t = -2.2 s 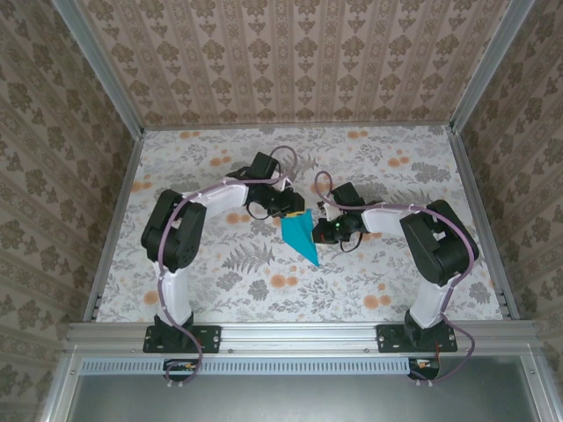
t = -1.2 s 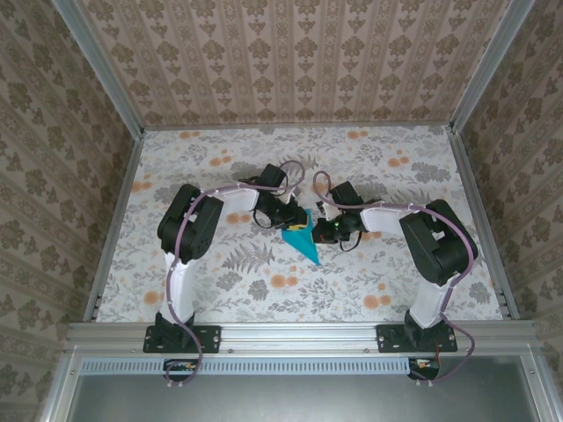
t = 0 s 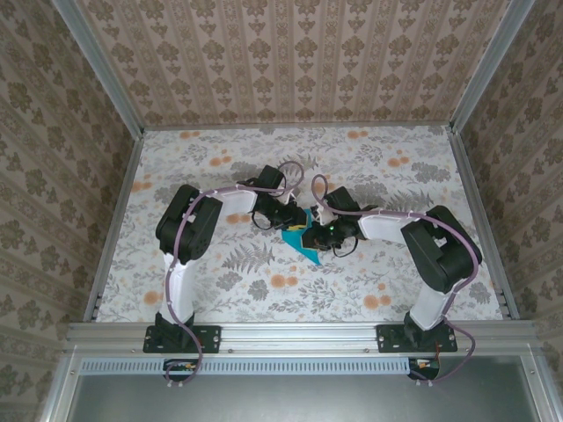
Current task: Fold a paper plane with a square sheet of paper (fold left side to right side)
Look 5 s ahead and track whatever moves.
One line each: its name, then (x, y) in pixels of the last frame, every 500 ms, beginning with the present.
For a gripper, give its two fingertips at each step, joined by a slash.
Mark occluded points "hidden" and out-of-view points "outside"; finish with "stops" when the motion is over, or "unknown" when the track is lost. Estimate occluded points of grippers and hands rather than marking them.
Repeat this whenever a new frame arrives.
robot's left gripper: (302, 228)/(306, 227) (302, 228)/(306, 227) (301, 228)/(305, 227) (301, 228)/(305, 227) (301, 228)/(305, 227) (301, 228)/(305, 227) (301, 228)/(305, 227) (299, 227)/(304, 225) (303, 235)/(306, 234) (306, 243)/(308, 242) (305, 243)/(306, 243)
robot's right gripper: (302, 246)/(304, 246) (305, 251)/(307, 251) (307, 255)/(309, 255) (309, 259)/(312, 259) (315, 266)/(318, 266) (315, 262)/(316, 262) (310, 250)/(310, 250) stops

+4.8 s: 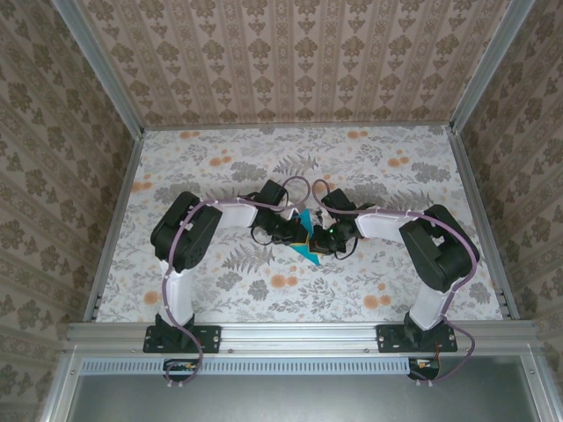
robot's left gripper: (305, 243)/(307, 243) (298, 236)/(299, 236) (287, 223)/(288, 222) (277, 213)/(278, 212) (281, 211)/(282, 211) (293, 217)/(294, 217) (290, 216)/(291, 216) (282, 208)/(285, 207) (265, 202)/(272, 201) (286, 228)/(293, 225) (298, 222)/(301, 220)
robot's right gripper: (312, 253)/(312, 253) (312, 253)/(312, 253) (312, 253)/(312, 253) (312, 253)/(312, 253) (312, 253)/(312, 253) (312, 253)/(312, 253) (312, 253)/(312, 253) (311, 253)/(312, 253) (312, 238)/(325, 240) (316, 234)/(334, 236) (320, 228)/(344, 233)

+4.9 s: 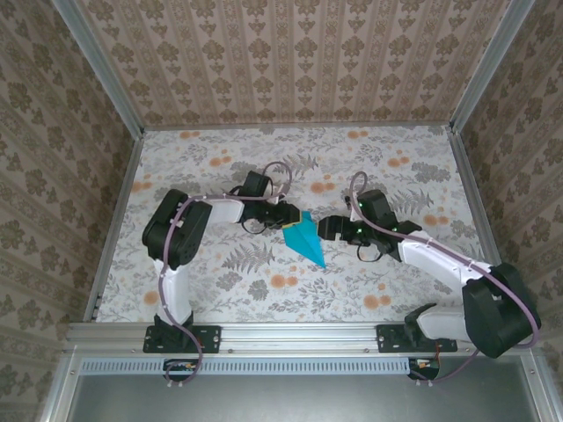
teal folded paper: (303, 235) (298, 214) (295, 196) (294, 182) (302, 184) (310, 186) (312, 205) (314, 225) stops
robot's left gripper: (296, 223)/(301, 221) (294, 196)/(295, 196) (288, 164)/(288, 164) (290, 166)/(291, 166) (290, 170)/(292, 168) (263, 173)/(272, 170) (225, 174)/(242, 173) (214, 173)/(233, 171) (219, 177)/(237, 174) (250, 198)/(264, 193) (290, 216)/(302, 213)
robot's right gripper: (320, 229)/(341, 233) (320, 224)/(338, 232) (307, 216)/(316, 225) (304, 198)/(307, 202) (306, 199)/(308, 200) (319, 201)/(320, 201) (328, 208)/(330, 207) (324, 224)/(325, 222) (310, 253)/(319, 239) (318, 239)/(343, 231) (332, 220)/(358, 225)

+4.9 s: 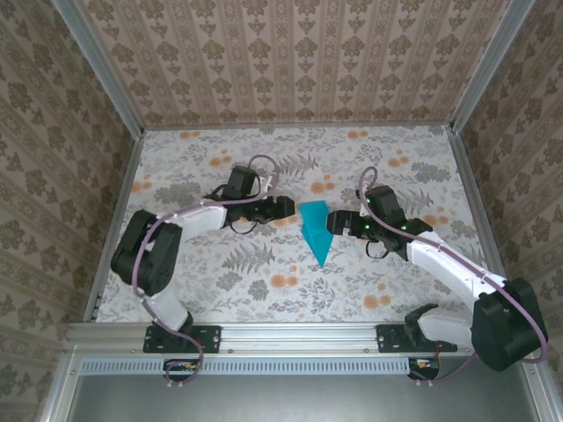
teal folded paper: (316, 229) (317, 229) (309, 231) (309, 235) (309, 237) (310, 241) (311, 236) stops
robot's left gripper: (283, 215)/(295, 211) (301, 217)/(305, 215) (293, 217)/(293, 217) (294, 219)/(294, 219) (293, 222)/(293, 222) (285, 222)/(292, 222) (293, 229)/(306, 238) (301, 244)/(317, 257) (298, 248)/(308, 257) (303, 252)/(307, 256) (305, 255)/(307, 256)
robot's right gripper: (330, 221)/(357, 224) (329, 217)/(354, 221) (322, 218)/(340, 221) (312, 218)/(322, 220) (314, 217)/(319, 218) (321, 225)/(321, 225) (322, 217)/(323, 217) (322, 219)/(322, 219) (321, 220)/(322, 220) (321, 219)/(322, 219) (322, 217)/(326, 220)

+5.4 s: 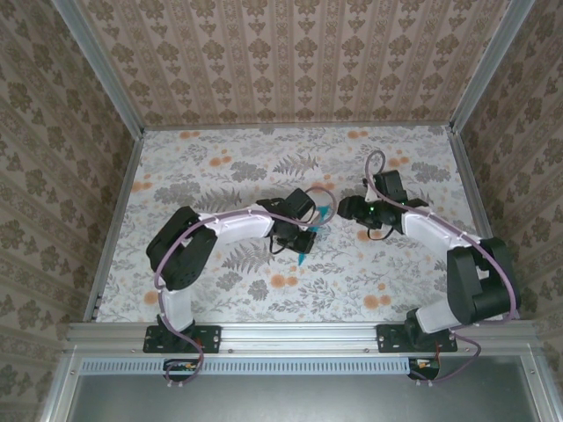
robot's left gripper: (307, 249)/(307, 249) (314, 245)/(315, 245) (316, 245)/(317, 245) (316, 243)/(317, 243) (316, 244)/(316, 244) (315, 243)/(316, 243) (315, 244)/(317, 242) (303, 235)/(308, 231) (307, 232)/(312, 228) (311, 231)/(314, 228) (312, 231)/(313, 231)
robot's right gripper: (339, 211)/(353, 217) (333, 227)/(348, 232) (327, 224)/(341, 228) (324, 225)/(336, 231) (320, 223)/(331, 228) (315, 221)/(325, 226) stops

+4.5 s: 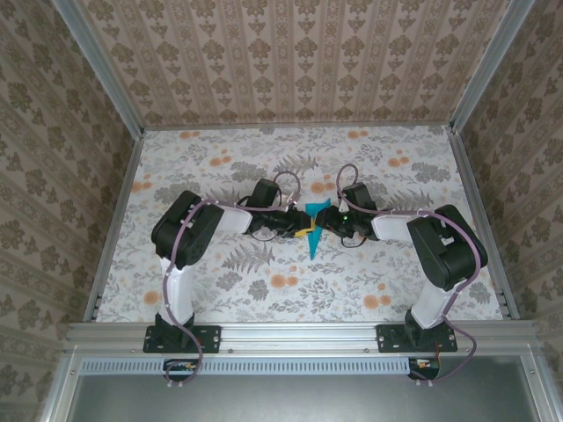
robot's right gripper: (316, 222)/(324, 226) (315, 222)/(324, 226) (318, 214)/(330, 220) (314, 209)/(328, 216) (313, 208)/(326, 216) (311, 208)/(325, 216) (311, 209)/(325, 216) (311, 209)/(325, 216) (317, 208)/(325, 211) (315, 218)/(317, 219) (316, 220)/(318, 221)

